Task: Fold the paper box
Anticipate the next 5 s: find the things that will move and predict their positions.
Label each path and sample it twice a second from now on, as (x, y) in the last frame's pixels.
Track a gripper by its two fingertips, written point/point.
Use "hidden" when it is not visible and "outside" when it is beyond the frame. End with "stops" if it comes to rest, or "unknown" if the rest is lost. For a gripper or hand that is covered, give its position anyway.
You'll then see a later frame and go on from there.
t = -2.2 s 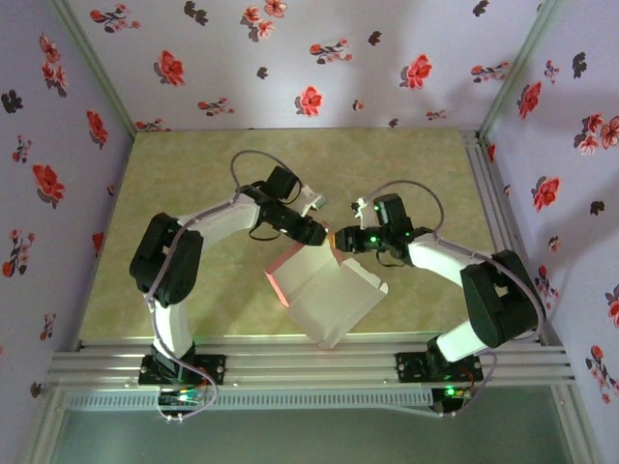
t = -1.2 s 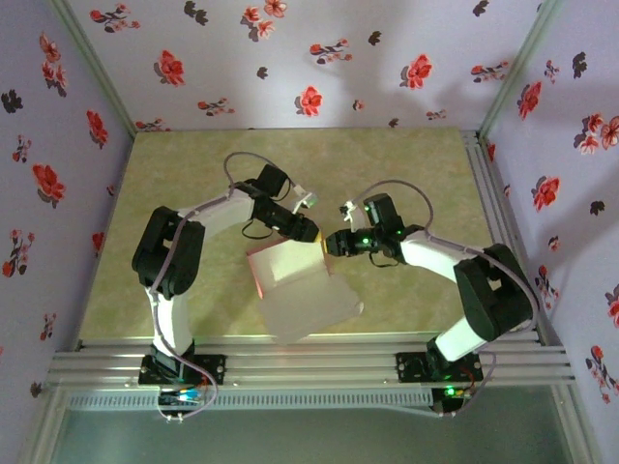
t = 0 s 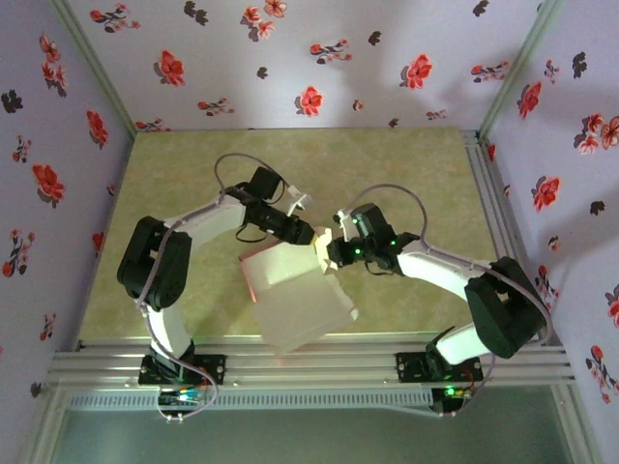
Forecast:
pink and white paper box: (298, 288) (301, 289) (306, 291) (311, 294) stops
robot's left gripper: (310, 239)/(316, 241) (306, 241)/(313, 243) (302, 241)/(309, 244) (301, 249)/(307, 251) (301, 252)/(306, 253) (300, 252)/(305, 254) (300, 253)/(305, 255) (300, 253)/(305, 255) (301, 252)/(306, 254) (302, 251)/(307, 253) (301, 241)/(307, 244)
robot's right gripper: (329, 251)/(332, 250) (335, 252)/(335, 252) (338, 251)/(338, 251) (339, 251)/(339, 251) (334, 254)/(340, 251) (338, 239)/(349, 235) (335, 249)/(345, 246) (337, 248)/(339, 247) (332, 254)/(333, 253) (330, 253)/(330, 253) (336, 249)/(336, 249)

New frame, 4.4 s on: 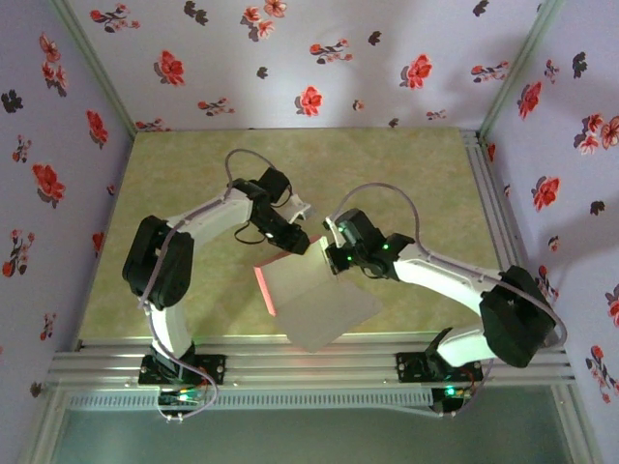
pink and white paper box: (313, 294) (312, 293) (310, 292) (310, 291) (312, 286) stops
robot's left gripper: (302, 251)/(308, 253) (301, 243)/(307, 246) (301, 244)/(307, 249) (303, 247)/(309, 253) (303, 244)/(309, 250) (306, 237)/(312, 244) (309, 240)/(315, 248) (311, 241)/(316, 249) (310, 239)/(316, 246) stops
robot's right gripper: (330, 253)/(331, 253) (335, 251)/(336, 251) (334, 251)/(334, 251) (336, 250)/(336, 250) (335, 253)/(337, 252) (335, 251)/(344, 248) (353, 212)/(367, 210) (345, 219)/(352, 219) (341, 238)/(347, 238) (338, 244)/(344, 243) (336, 245)/(342, 244)

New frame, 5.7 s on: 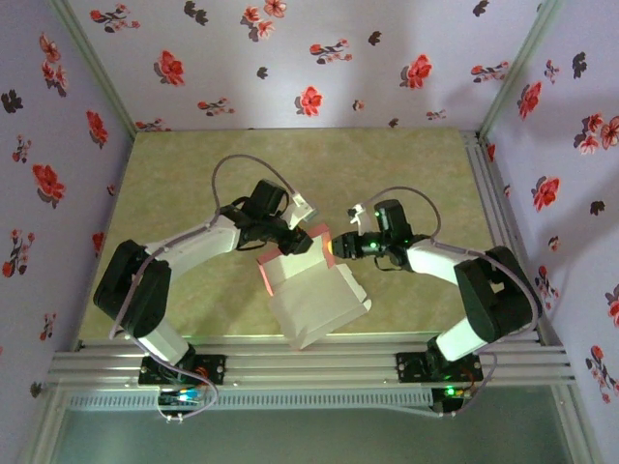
pink and white paper box: (312, 285) (312, 282) (311, 279) (309, 277) (307, 275) (306, 275) (305, 271) (307, 269) stops
robot's left gripper: (307, 238)/(312, 244) (307, 236)/(312, 241) (306, 234)/(311, 238) (303, 232)/(310, 236) (302, 231)/(307, 234) (300, 230)/(305, 233) (296, 229)/(302, 232) (293, 225)/(300, 228) (293, 223)/(299, 225) (288, 221)/(295, 223) (257, 229)/(268, 230)
robot's right gripper: (329, 246)/(335, 245) (324, 246)/(331, 243) (322, 244)/(330, 240) (319, 240)/(326, 237) (317, 240)/(324, 236) (315, 240)/(323, 235) (315, 238)/(320, 235) (315, 235)/(318, 234) (318, 235)/(319, 234) (322, 236)/(322, 235) (330, 247)/(330, 246)

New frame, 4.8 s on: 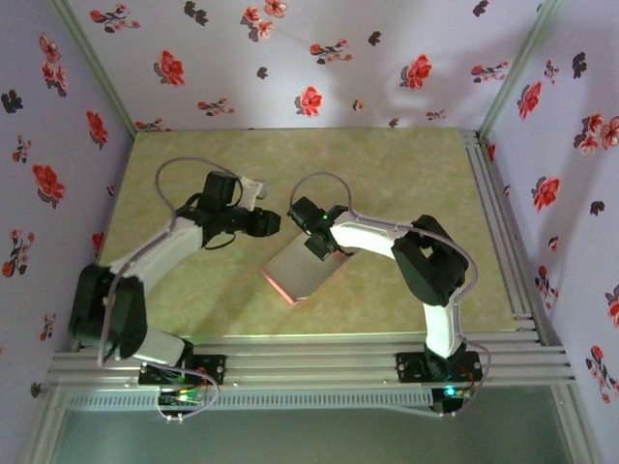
pink and white paper box: (309, 264) (313, 276) (314, 276) (315, 277) (316, 277) (316, 276) (317, 275) (318, 277) (320, 283) stops
robot's left gripper: (273, 221)/(282, 223) (249, 258)/(261, 256) (263, 279)/(275, 278) (265, 285)/(277, 284) stops
robot's right gripper: (329, 240)/(329, 240) (327, 254)/(329, 251) (326, 255)/(331, 250) (324, 251)/(328, 246) (325, 254)/(328, 252) (327, 251)/(328, 250) (329, 249)/(329, 248) (333, 257)/(336, 252) (335, 262)/(340, 256) (338, 261)/(344, 254) (340, 265)/(345, 260)

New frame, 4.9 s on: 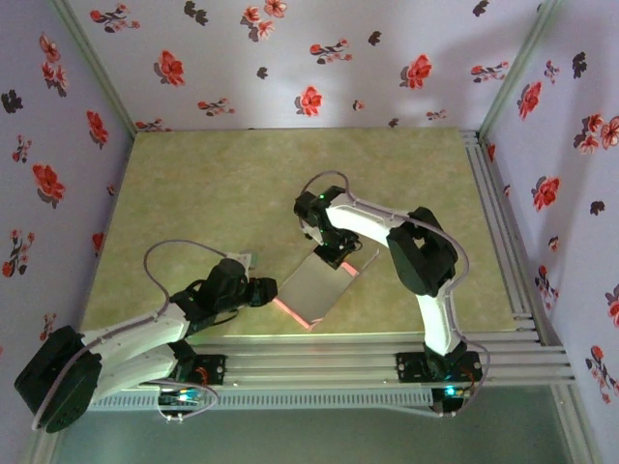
robot's left gripper: (264, 286)/(276, 285) (264, 285)/(276, 285) (264, 285)/(276, 285) (264, 285)/(276, 285) (264, 275)/(277, 274) (274, 263)/(287, 262) (275, 261)/(287, 261) (272, 254)/(284, 254) (283, 234)/(293, 240) (297, 224)/(303, 234) (305, 224)/(308, 233)
robot's right gripper: (339, 265)/(345, 258) (344, 261)/(345, 260) (343, 254)/(343, 253) (342, 251)/(343, 251) (321, 238)/(332, 225) (334, 217)/(359, 212) (359, 242)/(381, 243) (357, 238)/(361, 238) (338, 229)/(338, 229) (329, 231)/(329, 231) (324, 232)/(325, 232)

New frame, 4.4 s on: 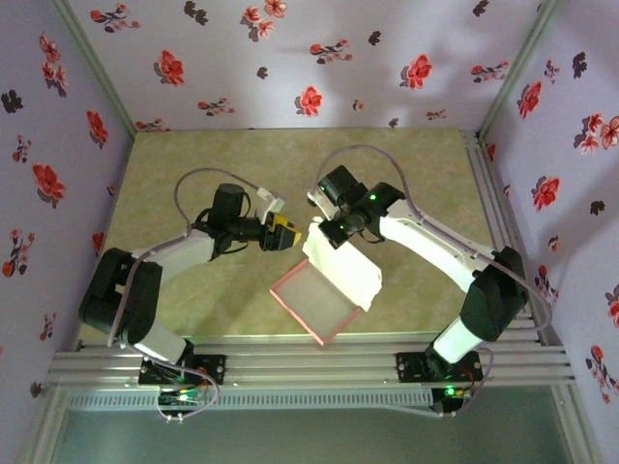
pink and white paper box: (326, 281) (328, 281) (329, 281) (332, 282) (333, 278) (331, 275) (331, 274) (334, 270) (335, 245) (339, 245) (341, 250)
robot's left gripper: (293, 227)/(300, 235) (304, 225)/(307, 235) (307, 226)/(308, 232) (312, 230)/(312, 230) (306, 231)/(306, 231) (303, 231)/(304, 231) (302, 231)/(303, 231) (303, 228)/(303, 228) (296, 213)/(296, 213) (301, 211)/(301, 211) (305, 221)/(305, 221)
robot's right gripper: (331, 231)/(331, 231) (325, 231)/(325, 230) (323, 233)/(323, 232) (324, 231)/(325, 231) (342, 242)/(359, 235) (370, 260)/(385, 259) (376, 266)/(385, 265) (379, 257)/(380, 257) (373, 228)/(374, 228) (375, 228)/(375, 228) (379, 238)/(379, 238)

